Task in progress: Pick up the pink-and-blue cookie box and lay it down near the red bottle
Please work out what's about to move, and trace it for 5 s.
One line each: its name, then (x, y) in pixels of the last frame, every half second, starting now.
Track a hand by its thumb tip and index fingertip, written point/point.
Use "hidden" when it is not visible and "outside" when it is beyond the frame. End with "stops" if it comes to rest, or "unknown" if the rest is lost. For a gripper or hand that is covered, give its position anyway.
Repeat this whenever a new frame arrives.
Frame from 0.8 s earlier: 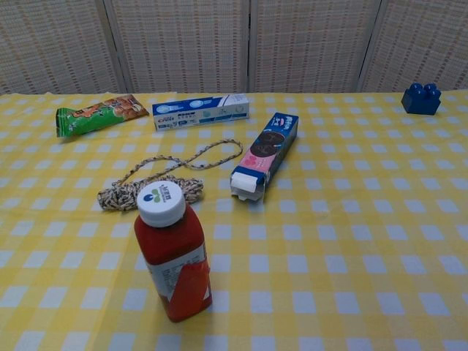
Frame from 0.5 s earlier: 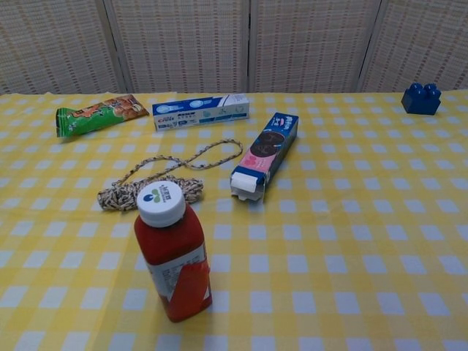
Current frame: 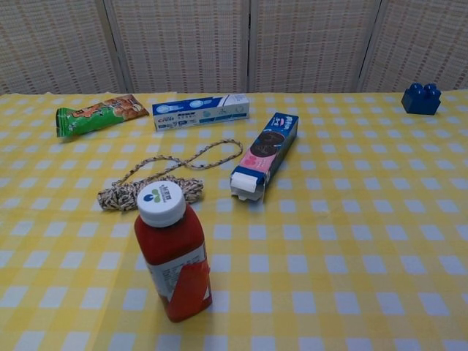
pink-and-blue cookie box: (265, 155) (265, 155) (265, 155) (265, 155) (265, 155) (269, 156) (284, 164) (295, 178) (295, 178) (293, 178) (291, 173)
five-fingered robot hand: outside outside (325, 76)/(282, 97) (270, 94)/(243, 112) (249, 112)/(229, 125) (258, 121)/(239, 129) (288, 127)/(265, 136) (317, 152)/(285, 147) (350, 182)/(306, 141) (350, 184)/(317, 151) (346, 178)/(323, 150)

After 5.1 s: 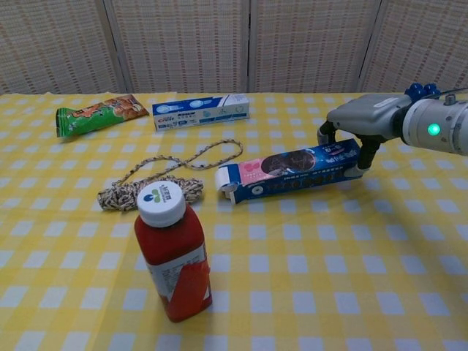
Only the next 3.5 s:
pink-and-blue cookie box: (290, 170) (255, 120) (264, 75) (276, 59) (249, 84) (240, 159) (255, 201) (260, 207)
blue cookie packet: hidden (225, 168) (218, 159) (233, 154) stops
five-fingered robot hand: (345, 174)/(323, 146) (298, 102)/(276, 66) (303, 53)/(284, 11) (320, 34)/(301, 0) (302, 57)/(280, 18) (299, 132)/(267, 86) (342, 144)/(296, 71) (432, 122)/(396, 50)

